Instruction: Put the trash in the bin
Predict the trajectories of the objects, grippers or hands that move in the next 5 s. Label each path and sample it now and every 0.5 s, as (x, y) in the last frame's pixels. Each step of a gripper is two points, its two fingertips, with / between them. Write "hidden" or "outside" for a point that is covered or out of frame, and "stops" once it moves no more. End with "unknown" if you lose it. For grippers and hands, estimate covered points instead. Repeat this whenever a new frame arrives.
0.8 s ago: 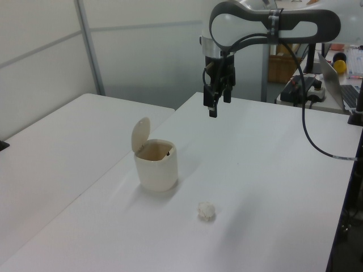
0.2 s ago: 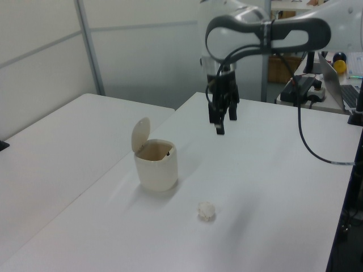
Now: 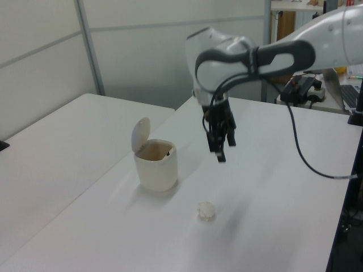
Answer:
crumpled white paper ball: (206, 211) (206, 211) (206, 211) (207, 211) (198, 195) (172, 162) hidden hidden hidden hidden hidden
gripper: (233, 145)/(223, 159) (225, 184)/(217, 201) (218, 194)/(213, 213) (215, 204)/(213, 219) (204, 196)/(203, 204) (181, 146)/(178, 153) (157, 149)/(150, 159) (175, 136)/(162, 154) (215, 108)/(200, 124) (229, 103)/(212, 117) (227, 104)/(213, 117)

